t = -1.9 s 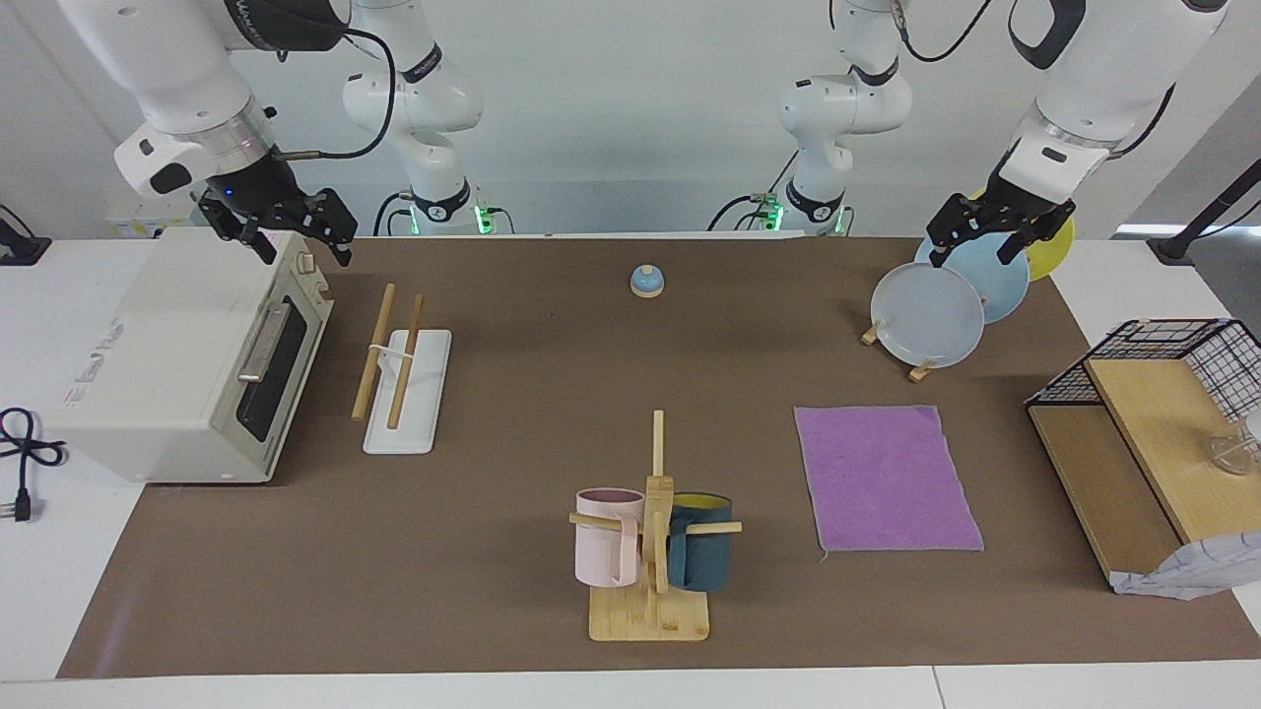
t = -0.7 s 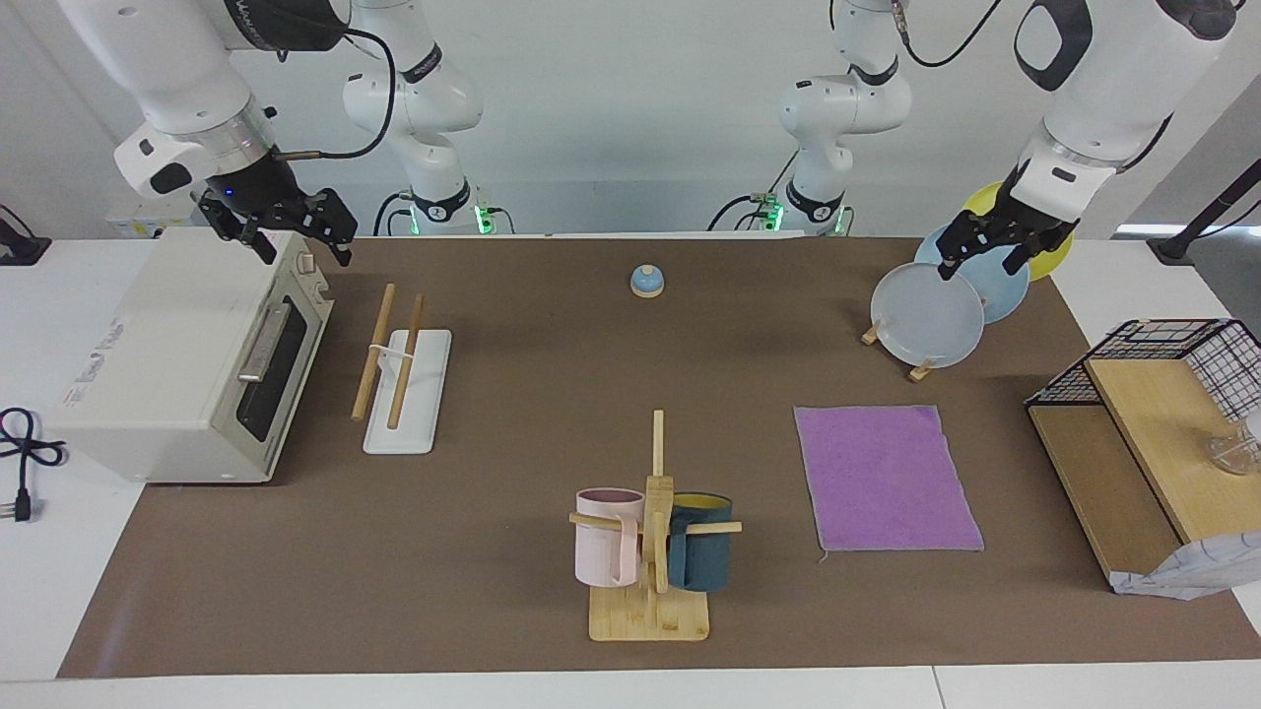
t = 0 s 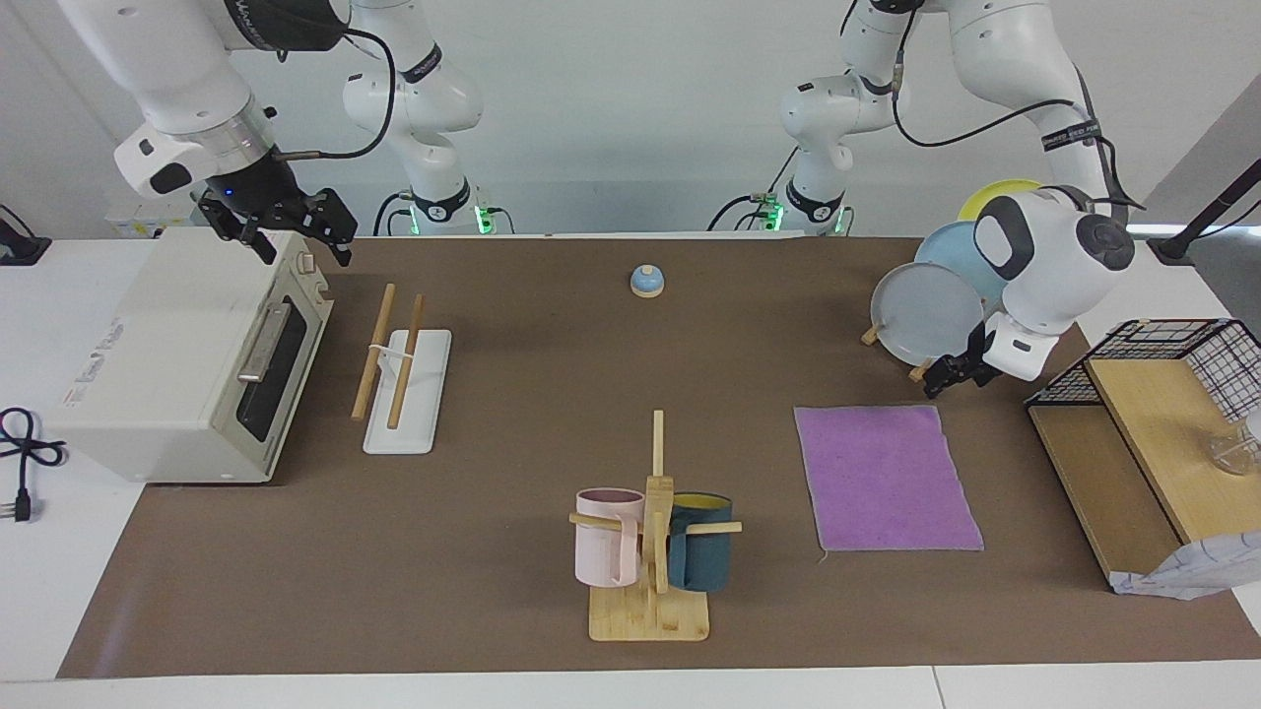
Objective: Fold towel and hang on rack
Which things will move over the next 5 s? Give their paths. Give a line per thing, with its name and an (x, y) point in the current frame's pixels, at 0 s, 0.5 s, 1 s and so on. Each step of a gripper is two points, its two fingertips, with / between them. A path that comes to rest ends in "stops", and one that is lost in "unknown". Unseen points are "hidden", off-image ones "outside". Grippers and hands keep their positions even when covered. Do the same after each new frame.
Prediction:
purple and grey towel: (887, 477) (887, 477) (887, 477) (887, 477) (887, 476) (887, 475) (849, 471) stops
robot's left gripper: (933, 394)/(979, 383) (927, 423)/(965, 410) (921, 425)/(953, 414) (922, 426)/(935, 421) (929, 424)/(929, 424) (933, 422)/(934, 422) (817, 413)/(818, 414) (807, 421)/(814, 422) (817, 403)/(871, 411) (852, 422)/(901, 428) (838, 435)/(878, 440)

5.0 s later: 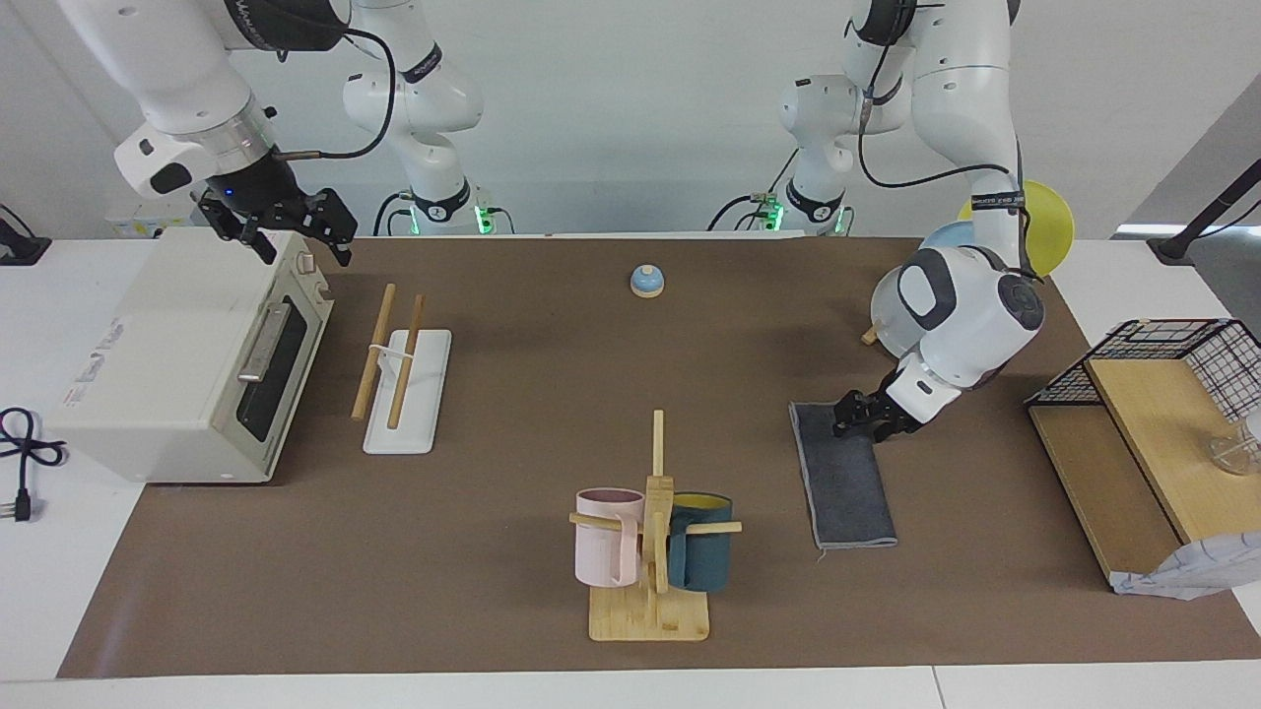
purple and grey towel: (843, 473) (843, 473) (843, 473) (845, 467) (839, 426) (767, 369) (714, 321) (684, 319) stops
robot's left gripper: (838, 435)/(878, 440) (843, 438)/(868, 441) (854, 441)/(856, 441) (861, 438)/(862, 438) (839, 406)/(840, 405) (786, 341)/(786, 340) (736, 299)/(735, 297) (703, 293)/(702, 292) stops
robot's right gripper: (274, 259)/(344, 260) (274, 259)/(344, 260) (274, 259)/(344, 260) (274, 259)/(344, 260) (270, 258)/(340, 261) (288, 262)/(356, 261) (402, 276)/(429, 289) (538, 260)/(529, 297) (609, 260)/(600, 298) (643, 285)/(639, 322) (653, 305)/(647, 342)

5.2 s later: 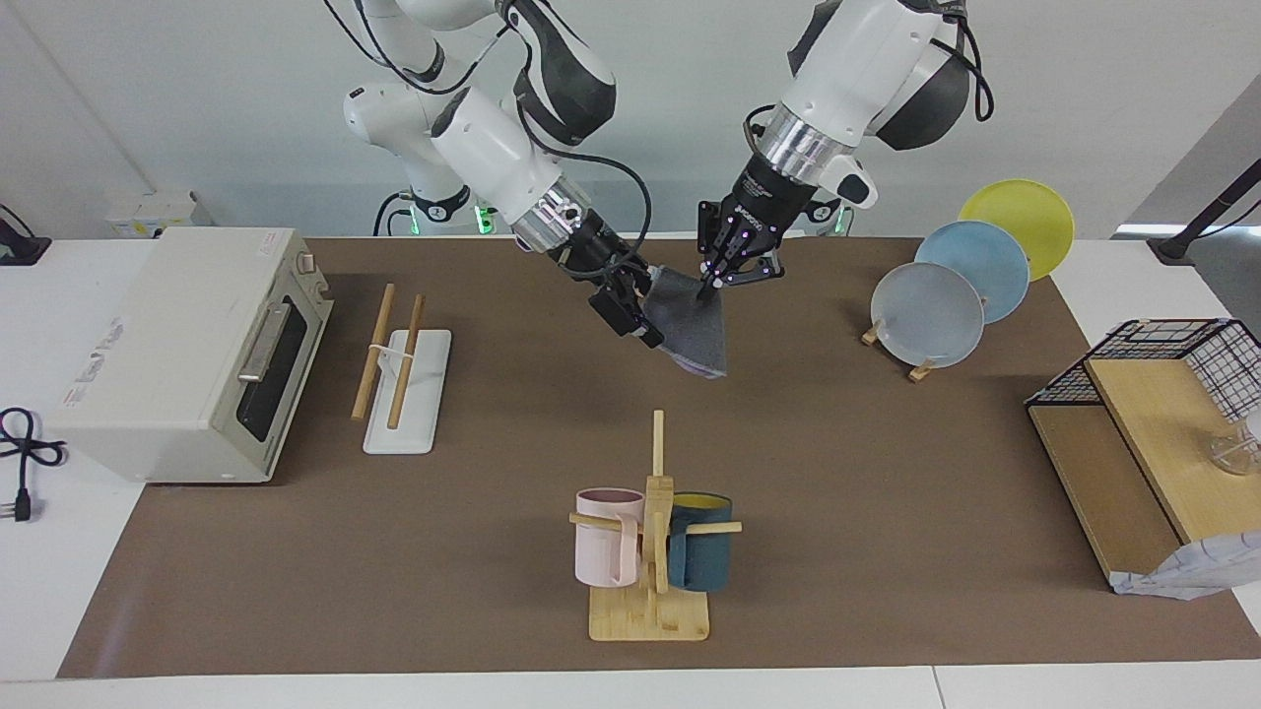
purple and grey towel: (684, 319) (687, 322) (684, 327) (669, 338) (588, 396) (488, 394) (409, 379) (382, 374) (380, 373) (398, 380) (398, 380)
robot's left gripper: (703, 298)/(702, 297) (703, 298)/(702, 297) (702, 300)/(701, 298) (713, 307)/(687, 278) (771, 336)/(738, 290) (849, 346)/(842, 305) (921, 343)/(944, 315) (945, 312)/(997, 296) (958, 275)/(1018, 264) (947, 255)/(1010, 248) (945, 260)/(1009, 256)
robot's right gripper: (662, 307)/(658, 343) (674, 329)/(674, 347) (676, 338)/(676, 339) (672, 342)/(672, 342) (590, 374)/(590, 374) (476, 387)/(477, 388) (371, 379)/(372, 380) (332, 374)/(333, 374) (323, 372)/(325, 373) (302, 364)/(343, 377) (278, 349)/(336, 363)

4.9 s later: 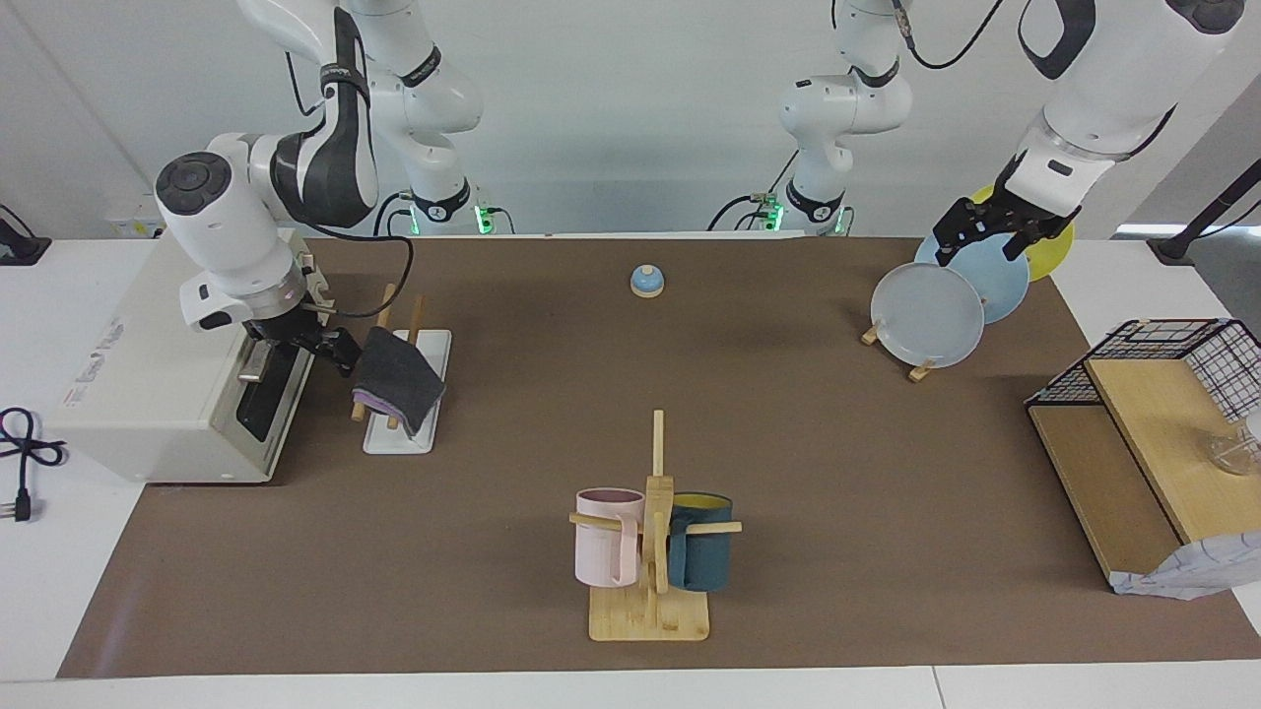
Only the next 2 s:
robot's right gripper: (291, 356)/(346, 371) (236, 301)/(301, 315) (224, 244)/(296, 253) stops

